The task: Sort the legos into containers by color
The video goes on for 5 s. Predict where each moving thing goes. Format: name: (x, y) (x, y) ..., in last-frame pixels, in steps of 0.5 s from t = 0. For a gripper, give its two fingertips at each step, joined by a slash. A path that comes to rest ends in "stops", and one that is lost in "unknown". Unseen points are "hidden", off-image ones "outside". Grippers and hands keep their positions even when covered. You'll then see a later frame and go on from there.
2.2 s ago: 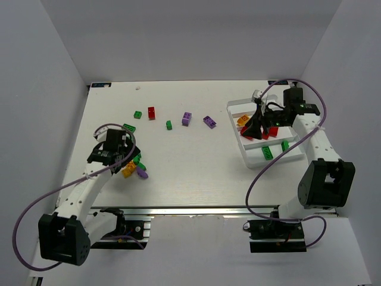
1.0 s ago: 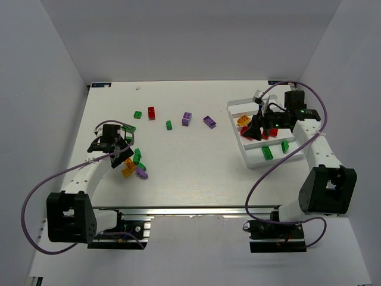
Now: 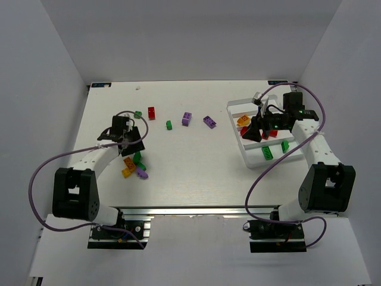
green square lego brick: (138, 153) (138, 153) hidden hidden (250, 142) (255, 143) (257, 152) (258, 154) (258, 154) hidden hidden
robot's left gripper: (132, 152)/(143, 148) (131, 154)/(139, 152) (140, 152)/(145, 150) (201, 137)/(205, 136) (247, 140)/(250, 140) (254, 142)/(260, 141) (252, 139)/(260, 139) (194, 133)/(205, 131) (147, 147)/(162, 140) (127, 156)/(141, 147) (126, 159)/(141, 149)
robot's right gripper: (242, 136)/(247, 129) (242, 136)/(247, 129) (243, 135)/(247, 130) (251, 122)/(251, 122) (264, 113)/(264, 113) (267, 113)/(267, 113) (262, 117)/(275, 109) (244, 113)/(251, 103) (198, 125)/(205, 118) (168, 134)/(178, 130) (163, 124)/(174, 120)

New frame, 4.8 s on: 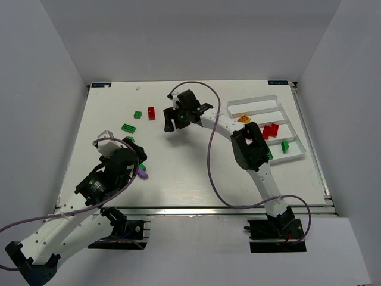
small green lego brick: hidden (169, 125) hidden hidden hidden (279, 149) (277, 151) stops
green lego brick: hidden hidden hidden hidden hidden hidden hidden (136, 160) (136, 160) (138, 160) (156, 151)
robot's left gripper: (127, 158)/(141, 148) (126, 159)/(140, 149) (126, 164)/(140, 153) (129, 164)/(145, 154) (136, 158)/(154, 151) (138, 158)/(155, 152) (137, 155)/(147, 151) (131, 155)/(143, 152) (132, 157)/(142, 156) (135, 158)/(142, 157) (153, 144)/(157, 142)
robot's right gripper: (166, 130)/(176, 126) (164, 124)/(173, 121) (166, 125)/(170, 124) (202, 124)/(205, 121) (273, 142)/(277, 141) (274, 147)/(282, 145) (269, 140)/(280, 134) (255, 147)/(262, 136) (253, 147)/(260, 137) (253, 146)/(259, 137) (255, 140)/(259, 135)

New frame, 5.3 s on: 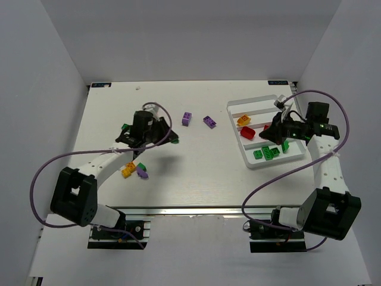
green lego brick: (175, 141) (222, 142) (248, 141) (248, 151) stops
robot's left gripper: (173, 138)/(177, 137) (238, 141)/(241, 140) (250, 139)/(253, 138) (248, 145)/(255, 143) (222, 135)/(229, 134) (156, 151)/(170, 145) (137, 179)/(150, 171) (136, 178)/(148, 172) (137, 175)/(147, 171) (139, 173)/(143, 171) (164, 160)/(168, 159)
robot's right gripper: (259, 134)/(259, 134) (265, 126)/(265, 126) (266, 126)/(266, 126) (266, 126)/(266, 126) (256, 137)/(262, 128) (224, 157)/(226, 145) (213, 155)/(214, 143) (213, 154)/(215, 141) (213, 154)/(215, 141) (213, 154)/(215, 141) (205, 143)/(213, 132)

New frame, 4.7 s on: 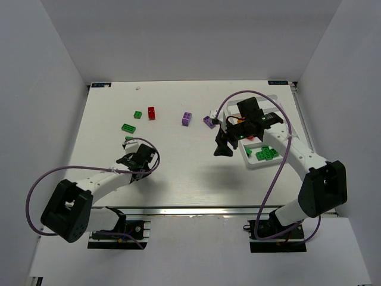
green lego brick: hidden hidden (192, 155) (195, 150) (196, 152) (200, 152) (216, 146) hidden (261, 151) (257, 151) (255, 151)
rounded purple lego piece: hidden hidden (188, 156) (191, 151) (192, 152) (191, 152) (187, 150) (198, 144) (207, 139) (219, 131) (230, 118)
robot's left gripper: (140, 173)/(144, 171) (169, 161)/(173, 160) (189, 160)/(193, 160) (191, 155)/(195, 156) (192, 156)/(196, 157) (192, 154)/(196, 155) (185, 152)/(190, 153) (198, 146)/(202, 147) (205, 143)/(209, 143) (219, 133)/(223, 133) (232, 119)/(236, 119)
robot's right gripper: (213, 154)/(215, 141) (203, 142)/(212, 132) (192, 137)/(202, 137) (193, 146)/(201, 149) (194, 148)/(198, 150) (196, 147)/(200, 149) (218, 141)/(222, 141) (258, 145)/(265, 143) (260, 148)/(267, 146) (261, 148)/(273, 144) (259, 140)/(266, 132)

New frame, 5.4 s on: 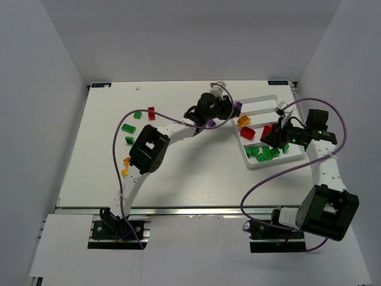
rounded purple lego piece: (238, 108) (234, 98) (233, 95) (233, 98) (232, 101) (234, 105) (236, 108) (236, 109) (236, 109) (236, 109) hidden
robot's left gripper: (236, 111)/(240, 111) (233, 100)/(237, 99) (232, 98)/(235, 98) (232, 99)/(235, 98) (230, 106)/(234, 105) (230, 108)/(237, 107) (229, 98)/(237, 98) (200, 98)/(202, 98) (151, 134)/(166, 131) (132, 154)/(146, 147) (131, 158)/(145, 150)
robot's right gripper: (261, 139)/(263, 136) (263, 137)/(266, 135) (262, 138)/(265, 136) (261, 139)/(264, 136) (261, 138)/(264, 136) (261, 139)/(264, 137) (260, 139)/(265, 134) (252, 133)/(261, 118) (214, 122)/(218, 115) (205, 124)/(216, 114) (206, 125)/(215, 117)

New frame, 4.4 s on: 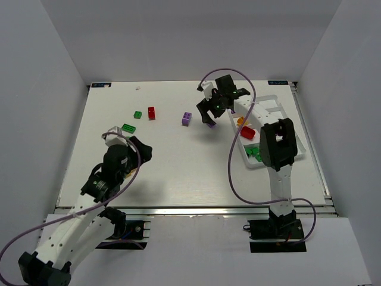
purple rectangular lego brick: (210, 122) (210, 122) (210, 122) (210, 119) (225, 101) hidden (251, 105) (252, 107) hidden (252, 107) (252, 107)
robot's left gripper: (136, 154)/(151, 147) (131, 157)/(145, 150) (132, 158)/(146, 150) (133, 157)/(147, 149) (138, 156)/(151, 148) (138, 156)/(151, 148) (142, 156)/(155, 148) (152, 148)/(160, 145) (171, 122)/(184, 122) (181, 119)/(193, 122) (180, 117)/(192, 120)
robot's right gripper: (204, 121)/(214, 111) (206, 125)/(216, 116) (208, 125)/(214, 119) (210, 122)/(214, 118) (238, 100)/(241, 94) (252, 100)/(255, 95) (251, 100)/(255, 93) (242, 104)/(246, 97) (234, 126)/(239, 112) (238, 128)/(244, 115) (237, 130)/(243, 117)

